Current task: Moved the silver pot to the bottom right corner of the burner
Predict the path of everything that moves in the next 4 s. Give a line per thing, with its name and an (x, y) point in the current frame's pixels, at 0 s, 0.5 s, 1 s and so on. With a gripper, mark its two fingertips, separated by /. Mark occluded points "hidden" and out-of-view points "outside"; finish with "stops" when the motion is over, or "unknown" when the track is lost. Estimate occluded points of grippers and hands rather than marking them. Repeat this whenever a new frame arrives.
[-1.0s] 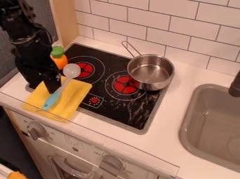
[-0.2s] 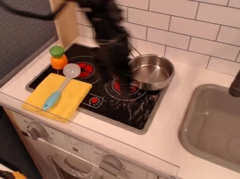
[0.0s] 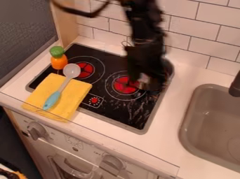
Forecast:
silver pot: (150, 71) (151, 72) (151, 72) (152, 76) (144, 80) (133, 102) (131, 112) (133, 115) (133, 115)
black robot gripper: (133, 81)/(156, 92) (158, 81)/(177, 96) (161, 82)/(171, 95) (163, 87)/(168, 93) (157, 89)/(162, 93) (145, 115)/(150, 121) (143, 127)/(149, 135) (137, 125)/(152, 137) (123, 105)/(150, 120)

